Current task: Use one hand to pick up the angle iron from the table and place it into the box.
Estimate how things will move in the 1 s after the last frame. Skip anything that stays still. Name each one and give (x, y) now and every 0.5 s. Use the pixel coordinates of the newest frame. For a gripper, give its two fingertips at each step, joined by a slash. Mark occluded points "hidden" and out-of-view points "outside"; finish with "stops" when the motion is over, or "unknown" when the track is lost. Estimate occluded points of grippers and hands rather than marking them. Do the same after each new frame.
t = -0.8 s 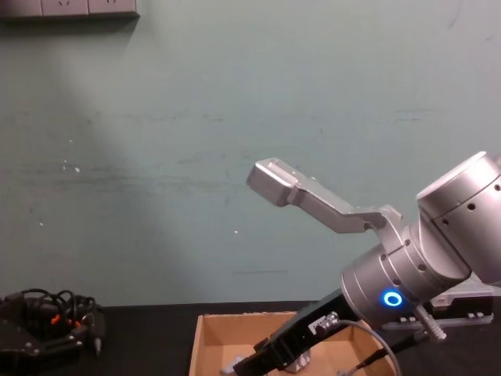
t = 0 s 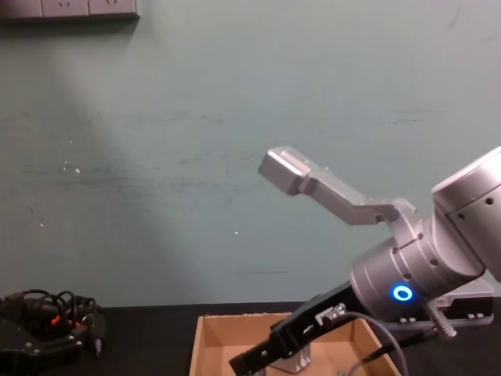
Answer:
robot's right gripper: (237, 370)/(274, 335) (256, 300)/(299, 275) (348, 256)/(402, 241)

